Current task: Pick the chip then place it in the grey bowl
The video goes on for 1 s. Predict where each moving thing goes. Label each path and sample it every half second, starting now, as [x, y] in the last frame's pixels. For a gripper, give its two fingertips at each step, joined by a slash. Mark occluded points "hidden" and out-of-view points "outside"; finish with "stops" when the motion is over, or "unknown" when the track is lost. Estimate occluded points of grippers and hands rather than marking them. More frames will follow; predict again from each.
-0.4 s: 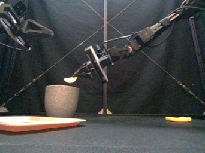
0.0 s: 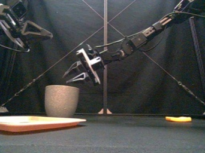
robot's right gripper: [60, 71]/[67, 82] [74, 53]/[79, 66] [115, 33]/[114, 49]

